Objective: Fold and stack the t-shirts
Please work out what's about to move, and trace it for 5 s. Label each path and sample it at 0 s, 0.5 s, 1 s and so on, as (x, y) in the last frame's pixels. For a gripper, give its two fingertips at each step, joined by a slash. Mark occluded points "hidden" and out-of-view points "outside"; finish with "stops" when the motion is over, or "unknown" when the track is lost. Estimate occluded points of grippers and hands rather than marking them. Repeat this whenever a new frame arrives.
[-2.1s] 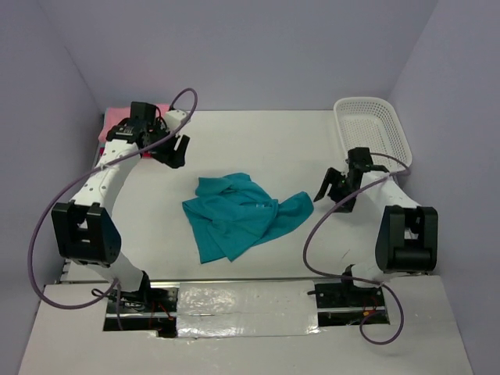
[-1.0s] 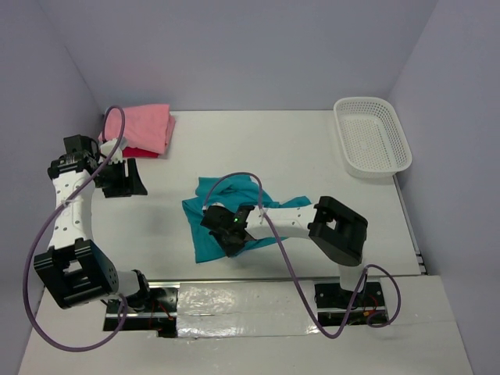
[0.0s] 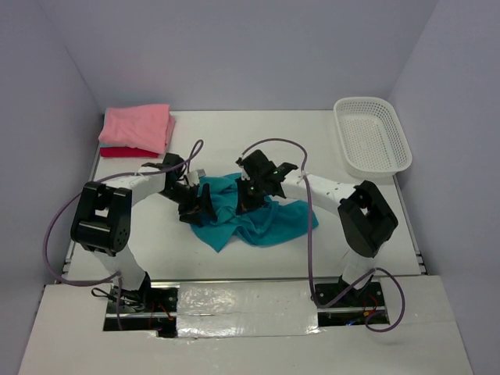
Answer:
teal t-shirt: (246, 214) (244, 217) (244, 217) (242, 168) (241, 124) (238, 118) (235, 184) (233, 204) (233, 200) stops
robot's left gripper: (202, 225)/(216, 219) (186, 244)/(209, 237) (188, 262)/(199, 260) (197, 236)/(197, 236) (160, 100)/(160, 100) (136, 92)/(136, 92) (142, 205)/(142, 205) (142, 226)/(142, 226) (143, 209)/(143, 209) (143, 199)/(153, 211) (129, 193)/(147, 201)
robot's right gripper: (238, 212)/(238, 212) (247, 185)/(247, 185) (248, 188)/(248, 188) (264, 175)/(264, 175) (327, 68)/(327, 68) (319, 133)/(319, 133) (298, 231)/(298, 231) (294, 237)/(294, 237) (297, 217)/(297, 217) (286, 207)/(298, 205) (306, 200)/(310, 201)

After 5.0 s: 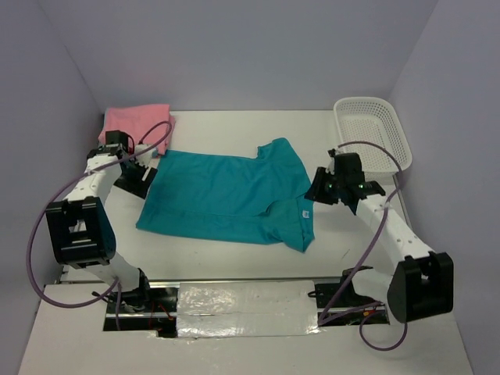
robot's left gripper: (127, 189)/(145, 197) (137, 220)/(151, 225) (143, 222)/(143, 222) (137, 229)/(139, 229) (115, 188)/(138, 197) (123, 198)/(144, 205) (122, 199)/(144, 206) (140, 169)/(149, 171) (144, 169)/(161, 168) (154, 160)/(166, 159) (161, 166)/(161, 166)
robot's right gripper: (305, 196)/(311, 198) (297, 238)/(306, 242) (302, 240)/(302, 240) (303, 236)/(310, 239) (307, 201)/(317, 204) (268, 231)/(268, 231) (255, 219)/(255, 219) (249, 170)/(258, 171) (277, 143)/(293, 148) (273, 147)/(282, 151) (278, 156)/(278, 156)

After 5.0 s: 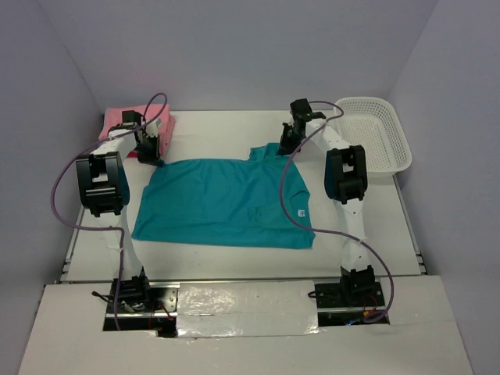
teal t-shirt: (229, 201) (224, 208) (223, 214) stops
robot's left gripper: (161, 165)/(161, 165) (152, 165)/(152, 165) (149, 193)/(149, 193) (136, 191)/(144, 196) (143, 188)/(157, 196) (151, 196)/(151, 196) (147, 151)/(147, 151) (143, 179)/(143, 179) (144, 201)/(144, 202) (118, 190)/(126, 200) (194, 173)/(202, 181)
robot's right gripper: (278, 155)/(278, 155) (286, 167)/(286, 167) (291, 200)/(291, 200) (285, 207)/(285, 207) (286, 211)/(286, 211) (286, 212)/(286, 212) (285, 162)/(285, 162) (292, 196)/(292, 196) (287, 208)/(287, 208) (290, 207)/(302, 208) (266, 182)/(271, 182)

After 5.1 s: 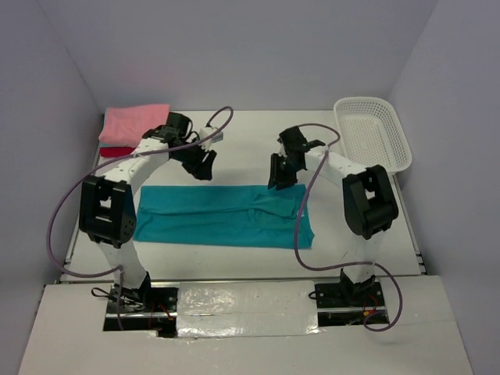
robot's left gripper: (204, 171)/(212, 179) (256, 182)/(264, 189) (253, 188)/(260, 195) (256, 187)/(263, 194) (258, 198)/(258, 198) (252, 210)/(252, 210) (243, 227)/(243, 231) (231, 206)/(232, 210) (193, 190)/(196, 193) (149, 177)/(158, 180) (133, 182)/(142, 184)
robot's right gripper: (269, 186)/(276, 187) (287, 197)/(296, 200) (285, 199)/(295, 202) (285, 199)/(293, 202) (288, 200)/(290, 201) (287, 208)/(288, 209) (285, 227)/(293, 228) (276, 208)/(276, 208) (272, 238)/(272, 238) (278, 213)/(296, 218) (299, 245)/(311, 252)

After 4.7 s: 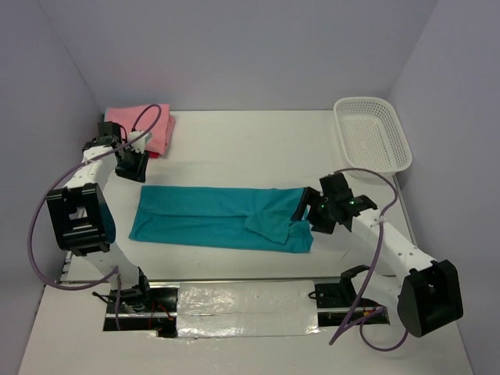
teal t-shirt: (223, 218) (221, 217) (221, 207) (219, 197) (218, 187) (218, 187) (218, 185) (225, 190) (236, 195) (241, 193) (242, 192)
robot's left gripper: (136, 178)/(146, 180) (131, 181)/(141, 183) (128, 174)/(138, 176) (131, 180)/(140, 182) (115, 188)/(127, 190) (109, 188)/(122, 189) (110, 187)/(123, 190) (116, 185)/(128, 189) (144, 142)/(154, 147) (195, 228)/(188, 242) (208, 243)/(200, 251)
robot's right gripper: (292, 219)/(311, 228) (304, 247)/(304, 247) (301, 181)/(301, 182) (289, 139)/(308, 148) (222, 210)/(243, 216) (185, 250)/(199, 261) (179, 246)/(182, 249) (201, 256)/(201, 256) (239, 269)/(239, 269) (250, 260)/(250, 260) (253, 256)/(253, 256)

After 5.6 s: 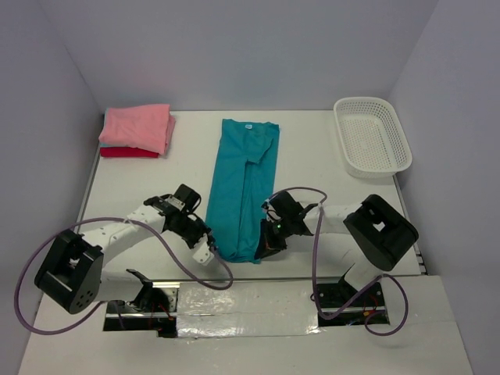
teal t-shirt: (243, 191) (244, 179) (245, 167) (246, 166) (246, 166) (246, 166) (247, 166) (247, 172) (245, 187) (244, 202) (242, 213)
robot's left gripper: (214, 241)/(214, 241) (217, 207)/(217, 207) (220, 173)/(220, 173) (220, 164)/(222, 168) (203, 139)/(209, 145) (219, 203)/(214, 216) (218, 199)/(217, 204) (214, 207)/(214, 207) (202, 233)/(202, 233) (213, 199)/(213, 199) (211, 176)/(218, 191)
robot's right gripper: (255, 257)/(255, 257) (259, 225)/(259, 225) (269, 186)/(269, 186) (270, 176)/(278, 181) (272, 159)/(279, 161) (269, 200)/(283, 204) (267, 206)/(271, 208) (268, 219)/(268, 219) (269, 252)/(269, 252) (277, 216)/(277, 216) (273, 188)/(285, 196)

